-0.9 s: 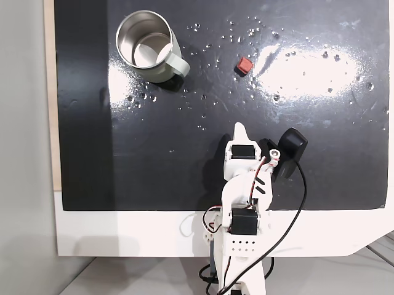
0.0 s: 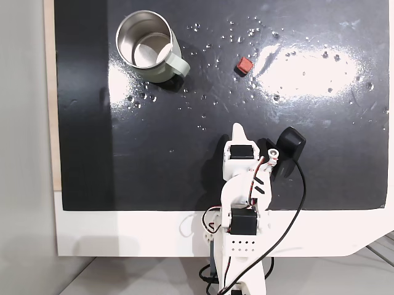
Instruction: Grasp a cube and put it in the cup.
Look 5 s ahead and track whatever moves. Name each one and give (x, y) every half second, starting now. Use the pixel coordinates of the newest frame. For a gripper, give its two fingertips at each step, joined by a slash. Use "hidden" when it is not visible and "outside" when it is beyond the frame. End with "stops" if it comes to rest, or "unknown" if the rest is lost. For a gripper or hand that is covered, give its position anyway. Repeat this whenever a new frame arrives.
gripper: (241, 126)/(241, 126) (241, 119)/(241, 119) (238, 84)/(238, 84) (233, 66)/(233, 66) (239, 64)/(239, 64) (247, 69)/(247, 69) (248, 71)/(261, 52) (248, 75)/(264, 53) (246, 74)/(261, 53) (241, 74)/(254, 54) (242, 74)/(246, 67)

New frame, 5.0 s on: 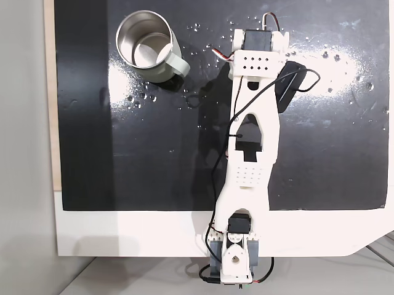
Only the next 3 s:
gripper: (242, 74)/(246, 67) (242, 72)/(245, 67) (248, 58)/(252, 52) (239, 46)/(243, 39) (167, 31)/(167, 24) (146, 37)/(145, 30) (141, 40)/(140, 25)

